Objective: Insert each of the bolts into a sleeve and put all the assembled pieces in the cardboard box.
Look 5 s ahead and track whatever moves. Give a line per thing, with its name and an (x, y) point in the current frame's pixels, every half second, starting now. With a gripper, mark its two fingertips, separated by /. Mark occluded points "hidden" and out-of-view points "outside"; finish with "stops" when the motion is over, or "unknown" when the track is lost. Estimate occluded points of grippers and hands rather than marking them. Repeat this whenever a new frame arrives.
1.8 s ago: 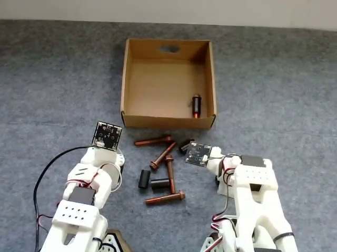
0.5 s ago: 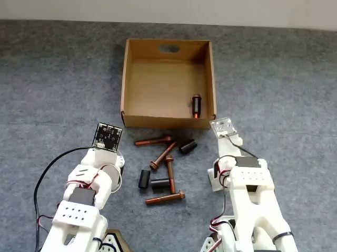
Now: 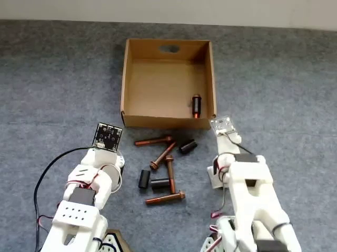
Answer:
right gripper: (219, 177)/(232, 173) (217, 174)/(232, 167) (218, 176)/(231, 169) (218, 177)/(230, 171) (219, 178)/(229, 171) (219, 179)/(228, 172) (219, 177)/(228, 171) (220, 173)/(229, 168) (215, 157)/(225, 155) (210, 144)/(222, 144) (210, 142)/(221, 142)

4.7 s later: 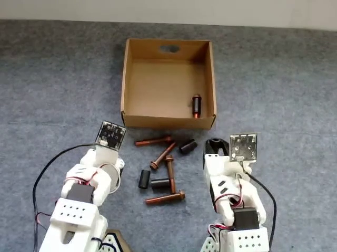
black sleeve: (215, 144) (215, 144) (215, 144) (232, 144) stops
copper bolt: (154, 141) (154, 141) (154, 141) (154, 141) (154, 141) (145, 148) (133, 157) (122, 164) (117, 168) stops
left gripper: (106, 165)/(113, 168) (114, 151)/(124, 157) (121, 138)/(135, 145) (136, 141)/(147, 152) (144, 137)/(154, 148) (139, 144)/(145, 153) (127, 154)/(133, 161) (118, 162)/(124, 168) (114, 165)/(120, 171) (115, 161)/(123, 170) (115, 158)/(124, 167)
right gripper: (210, 142)/(221, 142) (210, 141)/(221, 141) (210, 141)/(221, 141) (226, 141)/(237, 142) stops

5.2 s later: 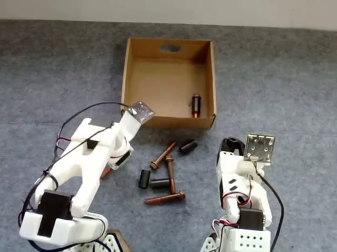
black sleeve: (232, 144) (232, 144) (229, 143) (229, 143) (209, 128) (195, 119) (191, 118) (192, 122) (192, 122) hidden hidden
copper bolt: (115, 166) (114, 165) hidden hidden (97, 92) (118, 94) (147, 98) (153, 90) (181, 94) (196, 93) (197, 95)
left gripper: (115, 158)/(123, 166) (117, 157)/(122, 162) (113, 154)/(118, 158) (107, 134)/(114, 137) (97, 103)/(107, 104) (115, 90)/(127, 92) (144, 93)/(157, 97) (149, 87)/(162, 90) (176, 91)/(189, 94) (193, 89)/(204, 92) (194, 90)/(205, 94)
right gripper: (226, 141)/(237, 142) (226, 141)/(237, 142) (223, 140)/(235, 141) (223, 140)/(234, 141) (202, 125)/(216, 123) (188, 116)/(203, 112) (184, 115)/(199, 111) (184, 119)/(199, 115) stops

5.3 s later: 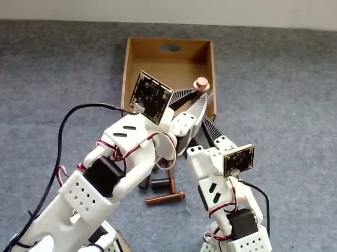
black sleeve: hidden hidden hidden hidden hidden (197, 123) (197, 123) (197, 124) (202, 127) (202, 123) (194, 107)
copper bolt: (197, 96) (196, 97) (197, 108) (197, 112) (198, 117) (198, 121) (198, 122) (197, 123) (202, 125) (202, 122) (194, 107)
left gripper: (195, 91)/(206, 94) (194, 91)/(205, 95) (194, 103)/(204, 107) (154, 105)/(167, 108) (113, 106)/(129, 109) (82, 113)/(99, 116) (85, 140)/(100, 142) (88, 167)/(101, 169) (90, 165)/(101, 166) (90, 162)/(99, 163) (90, 165)/(99, 167)
right gripper: (185, 119)/(200, 115) (184, 119)/(199, 115) (190, 119)/(205, 115) (190, 119)/(205, 116) (190, 120)/(205, 116) (190, 120)/(205, 117) (189, 121)/(205, 118) (189, 122)/(205, 119) (194, 124)/(210, 121) (193, 121)/(210, 118) (186, 104)/(202, 102)

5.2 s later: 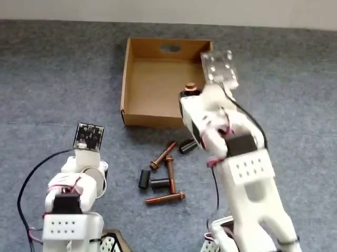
black sleeve: (190, 98) hidden hidden hidden (187, 104) (189, 105) (191, 106) (191, 106) hidden hidden hidden
copper bolt: (191, 99) (185, 96) (179, 94) (181, 97) (186, 104) (189, 105) (191, 106) (191, 106) hidden hidden hidden
left gripper: (91, 169)/(100, 170) (91, 172)/(100, 173) (91, 175)/(100, 176) stops
right gripper: (183, 95)/(198, 93) (178, 93)/(191, 92) (174, 92)/(184, 90) (176, 96)/(186, 95) (182, 102)/(193, 101) (182, 95)/(195, 94) (187, 82)/(203, 80) (192, 92)/(208, 90) (186, 134)/(202, 129) (177, 154)/(193, 151) (175, 152)/(192, 151)

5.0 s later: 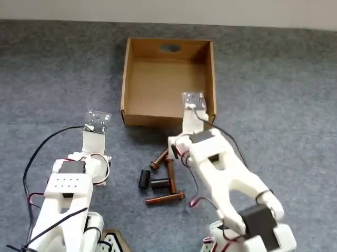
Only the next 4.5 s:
black sleeve: hidden hidden (189, 145) hidden hidden hidden hidden hidden (220, 150) (227, 149)
left gripper: (91, 174)/(101, 176) (91, 174)/(101, 176) (91, 174)/(101, 176) (91, 174)/(101, 176) (91, 174)/(101, 176) (91, 174)/(101, 176) (91, 174)/(101, 176) (91, 174)/(101, 176) (91, 174)/(101, 176) (94, 160)/(103, 164)
right gripper: (175, 152)/(192, 151) (179, 149)/(194, 148) (184, 147)/(196, 145) (195, 154)/(206, 152) (207, 164)/(218, 161) (219, 174)/(229, 170) (219, 169)/(229, 164) (219, 163)/(230, 159) (216, 153)/(227, 152) (220, 148)/(233, 149)

